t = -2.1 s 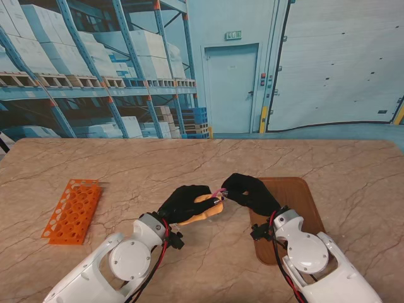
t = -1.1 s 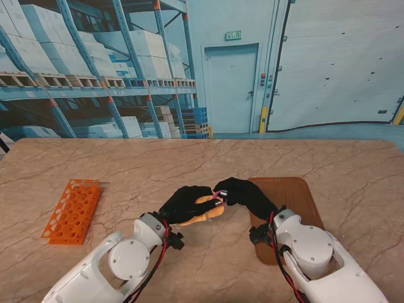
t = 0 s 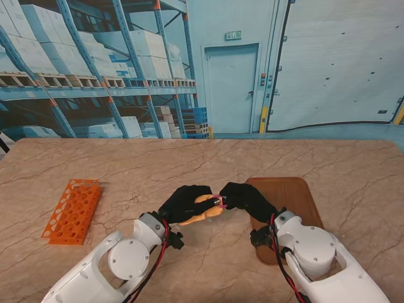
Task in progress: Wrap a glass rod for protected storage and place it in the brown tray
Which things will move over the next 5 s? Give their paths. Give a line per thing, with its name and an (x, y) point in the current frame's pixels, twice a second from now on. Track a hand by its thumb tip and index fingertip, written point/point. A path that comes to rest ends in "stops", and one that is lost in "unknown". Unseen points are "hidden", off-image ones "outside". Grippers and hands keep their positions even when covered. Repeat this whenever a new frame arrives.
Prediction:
orange cloth-wrapped glass rod: (198, 209) (197, 208) (196, 206) (194, 205) (192, 203) (190, 202) (191, 203) (192, 206) (194, 208) stops
pink elastic band: (220, 201) (219, 202) (218, 202) (218, 204) (216, 208) (214, 210) (216, 210) (219, 207) stops
left robot hand: (219, 201)/(211, 194) (218, 200)/(211, 194) (217, 198)/(210, 193) (215, 195)/(209, 192) (214, 193)/(207, 191) (211, 191)/(205, 189) (213, 193)/(206, 191) (215, 198)/(208, 194) (216, 201)/(209, 196) stops
right robot hand: (222, 199)/(220, 195) (222, 203)/(220, 197) (222, 207)/(220, 199) (221, 211)/(219, 204) (221, 216)/(217, 209) (221, 219)/(217, 213) (224, 217)/(218, 212) (227, 211)/(221, 208) (228, 207)/(222, 205) (228, 205)/(222, 203) (228, 202)/(222, 201)

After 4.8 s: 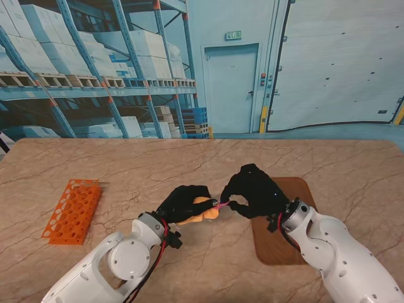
pink elastic band: (221, 205) (222, 204) (221, 204) (220, 204) (220, 204) (219, 206) (217, 206) (215, 205) (213, 203) (211, 200) (210, 198)
right robot hand: (228, 203)/(222, 201) (228, 201)/(222, 199) (226, 200)/(221, 199) (224, 201)/(219, 195) (221, 199)/(221, 190) (219, 201)/(221, 197) (218, 205)/(220, 199) (218, 208)/(216, 198) (214, 207)/(211, 196) (214, 209)/(210, 195) (218, 209)/(211, 191)

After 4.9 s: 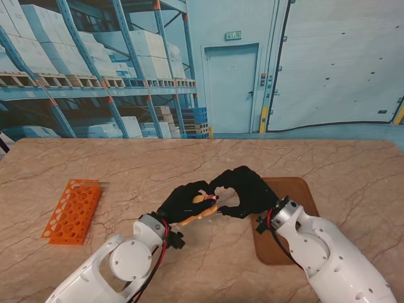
orange cloth-wrapped glass rod: (195, 208) (195, 207) (195, 207) (193, 207) (190, 206) (189, 205) (189, 204) (190, 204) (192, 198) (197, 185) (201, 171)
pink elastic band: (210, 198) (210, 197) (210, 197) (205, 196) (202, 194) (200, 193) (201, 192) (203, 191) (203, 185) (206, 171) (206, 156)
left robot hand: (215, 201)/(211, 192) (213, 201)/(213, 192) (212, 201)/(212, 191) (209, 201)/(209, 190) (207, 198)/(205, 189) (206, 196)/(204, 187) (206, 196)/(204, 187) (208, 197)/(208, 186) (208, 191)/(208, 181) (212, 177)/(211, 168) (213, 161)/(211, 152)
right robot hand: (217, 211)/(210, 192) (223, 203)/(217, 187) (220, 200)/(215, 188) (213, 198)/(208, 187) (208, 199)/(202, 185) (205, 202)/(200, 185) (206, 203)/(203, 183) (214, 201)/(213, 178) (218, 202)/(218, 181) (216, 198)/(218, 181) (205, 199)/(208, 186)

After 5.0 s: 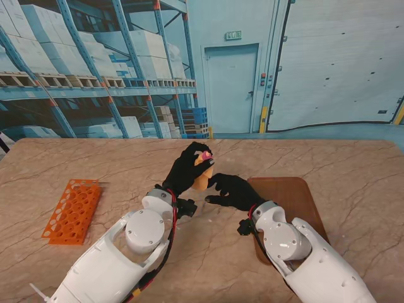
orange cloth-wrapped glass rod: (201, 171) (202, 169) (203, 169) (206, 169) (208, 170) (212, 171) (216, 173) (225, 169) (250, 164) (273, 177) (281, 199)
pink elastic band: (206, 156) (206, 153) (206, 152) (209, 153) (209, 154) (207, 155) (208, 156) (216, 154) (237, 151) (254, 170) (263, 195)
left robot hand: (213, 161)/(211, 152) (213, 158)/(211, 151) (214, 157)/(212, 150) (217, 158)/(214, 150) (218, 159)/(215, 151) (217, 161)/(215, 152) (214, 160)/(213, 150) (210, 163)/(206, 151) (203, 167)/(199, 153) (201, 173)/(198, 156) (195, 175)/(192, 158)
right robot hand: (205, 199)/(208, 186) (193, 194)/(199, 179) (193, 184)/(196, 172) (198, 179)/(199, 172) (201, 175)/(201, 174) (203, 173)/(205, 175) (203, 175)/(204, 179) (213, 172)/(212, 176) (238, 169)/(243, 164) (265, 182)/(267, 169) (277, 204)/(277, 190)

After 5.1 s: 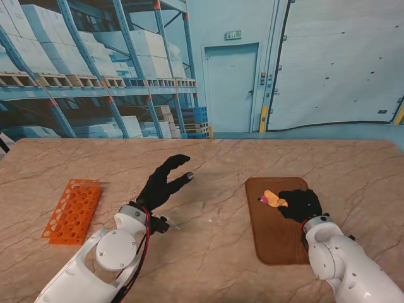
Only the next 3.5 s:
orange cloth-wrapped glass rod: (282, 203) (280, 212) (280, 215) stops
pink elastic band: (264, 199) (261, 210) (261, 208) (261, 208) (261, 208) hidden hidden hidden
left robot hand: (193, 175)/(190, 158) (186, 173)/(183, 156) (187, 174)/(184, 155) (188, 182)/(186, 158) (186, 187)/(186, 162) (180, 194)/(182, 167) (175, 201)/(179, 173) (170, 206)/(177, 177)
right robot hand: (278, 208)/(278, 194) (279, 217)/(277, 198) (277, 216)/(275, 189) (254, 206)/(255, 177) (222, 192)/(225, 162) (222, 197)/(224, 165) (223, 202)/(222, 169) (223, 206)/(221, 172)

